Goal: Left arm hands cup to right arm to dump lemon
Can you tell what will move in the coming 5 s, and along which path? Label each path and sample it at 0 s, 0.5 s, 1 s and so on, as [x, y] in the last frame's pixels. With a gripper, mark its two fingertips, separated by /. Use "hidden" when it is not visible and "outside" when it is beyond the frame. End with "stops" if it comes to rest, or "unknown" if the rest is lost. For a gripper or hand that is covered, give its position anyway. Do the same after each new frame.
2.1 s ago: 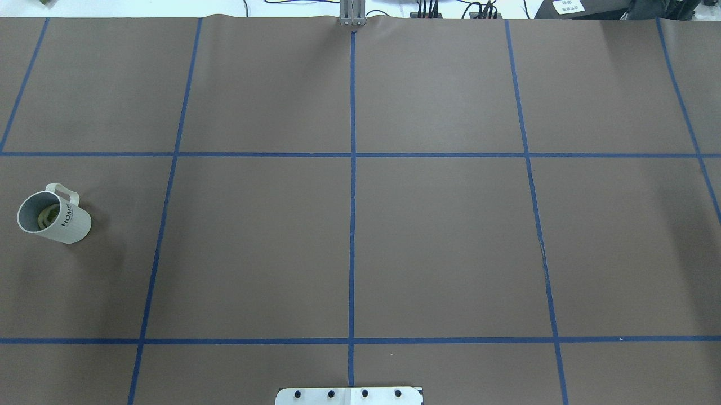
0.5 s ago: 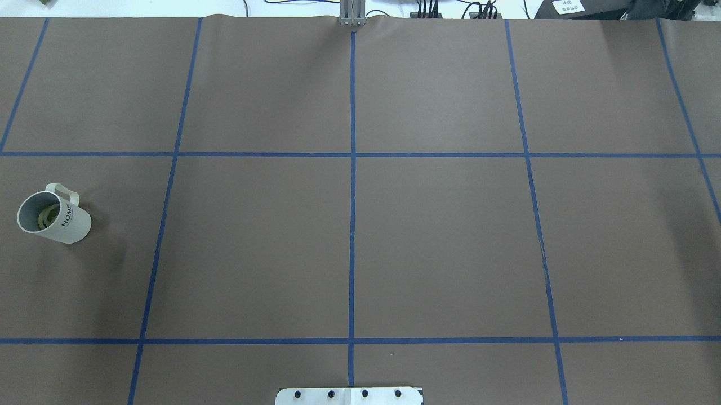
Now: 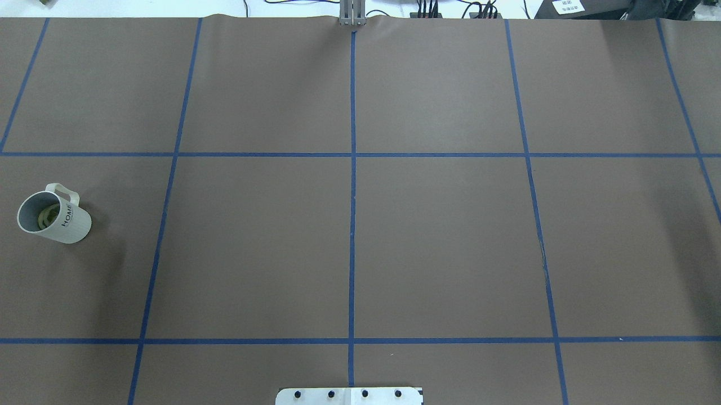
robot's left gripper: outside outside outside outside/[0, 149] outside/[29, 190] outside/[18, 213] [11, 196]/[42, 195] [16, 198]/[44, 197] [14, 206]/[40, 206] [20, 214]/[36, 214] [28, 218]/[38, 218]
robot's right gripper: outside [720, 127]/outside [646, 145]/[683, 136] [624, 153]/[661, 145] [624, 154]/[662, 146] [623, 155]/[661, 147] [621, 156]/[659, 148] [619, 158]/[657, 149] [617, 160]/[655, 150] [614, 162]/[652, 153] [612, 164]/[651, 155]

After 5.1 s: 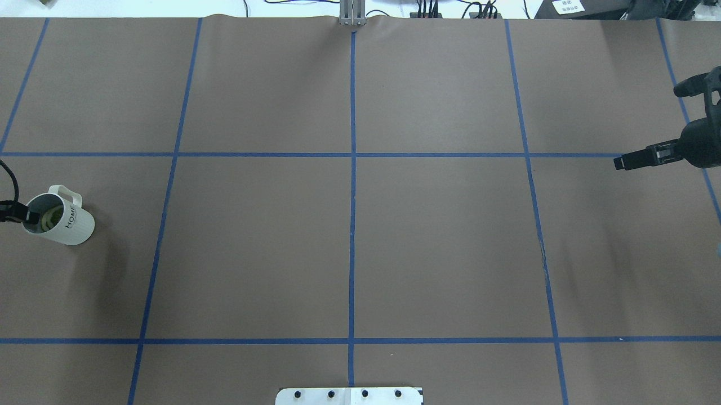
white mug: [60, 217] [68, 201] [79, 182] [118, 137] [157, 98] [196, 88] [247, 101] [278, 111] [299, 118] [305, 122] [309, 129]
robot's left gripper: [29, 218]/[37, 218] [34, 213]/[35, 213] [46, 181]/[48, 181] [82, 142]/[83, 142] [122, 106]/[123, 105] [167, 101]/[169, 99] [218, 116]/[220, 114] [246, 124]/[247, 123] [269, 135]/[271, 133] [274, 139]/[275, 138] [276, 144]/[278, 143]
robot's right gripper: [612, 165]/[650, 155] [609, 165]/[647, 155] [565, 161]/[599, 145] [460, 164]/[487, 142] [384, 164]/[419, 137] [348, 171]/[384, 131] [321, 163]/[356, 118] [308, 165]/[345, 118] [298, 168]/[335, 121] [297, 170]/[335, 123] [298, 173]/[336, 127]

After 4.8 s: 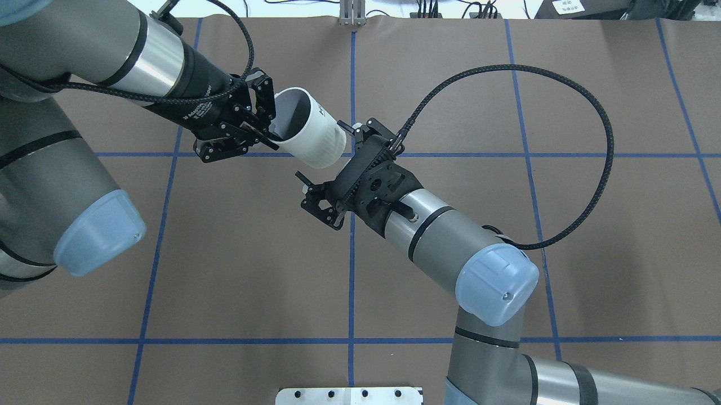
white mug: [308, 127] [311, 133] [316, 141] [320, 147] [322, 148] [322, 149] [322, 150] [321, 151] [337, 142] [355, 131] [385, 106]
robot's left gripper: [275, 142]/[277, 141] [278, 147]/[280, 145] [284, 157]/[286, 155] [288, 163]/[290, 162] [291, 164]/[293, 162] [293, 166]/[295, 164] [289, 178]/[303, 162] [265, 187]/[307, 140] [233, 175]/[277, 131] [151, 171]/[197, 142] [44, 157]/[96, 147]
robot's right gripper: [297, 172]/[335, 126] [299, 174]/[336, 128] [300, 176]/[337, 129] [301, 174]/[339, 128] [302, 175]/[340, 129] [302, 175]/[339, 131] [302, 175]/[336, 134] [305, 176]/[338, 135] [306, 174]/[342, 134] [326, 152]/[369, 124] [369, 114]/[415, 93]

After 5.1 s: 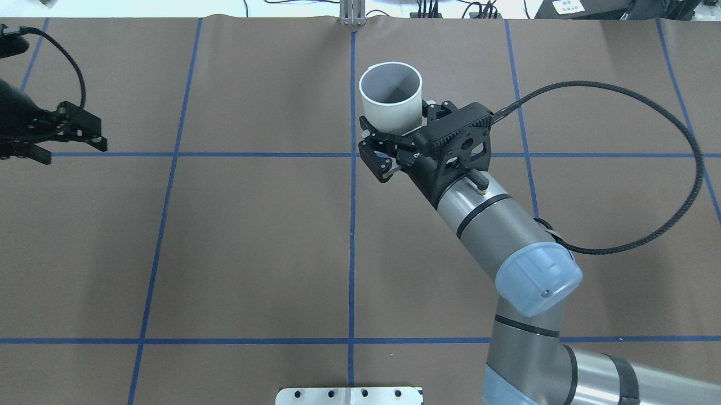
white mug: [392, 100] [467, 83] [554, 96] [629, 121] [697, 146] hidden hidden hidden hidden hidden hidden
robot's left gripper: [29, 154]/[82, 147] outside outside outside outside outside outside outside outside stops
robot's right gripper: [378, 109]/[424, 88] [444, 100]/[493, 79] [530, 117]/[576, 97] [620, 145]/[661, 127] [698, 144]/outside outside outside outside outside outside outside

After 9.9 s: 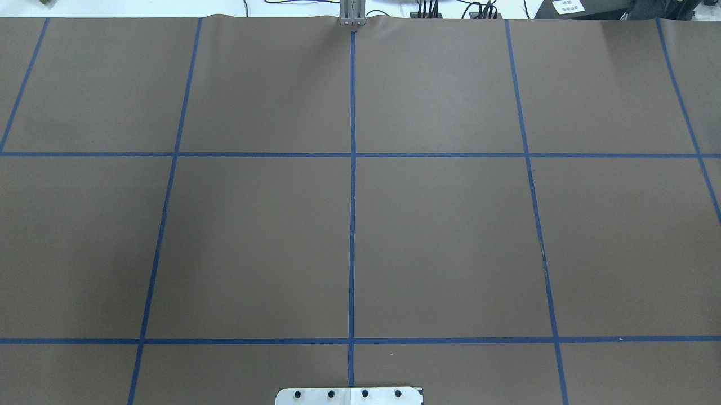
white mug: hidden hidden hidden hidden hidden hidden hidden [627, 39] [545, 44] [439, 66] [376, 80]
robot's left gripper: outside outside outside outside outside outside outside outside outside outside/[11, 61] [48, 77]/[88, 58]
robot's right gripper: outside outside outside outside outside outside [713, 74]/outside [633, 60]/[656, 45] [515, 56]/[546, 42] [401, 87]/[439, 70] [344, 102]/[383, 80]

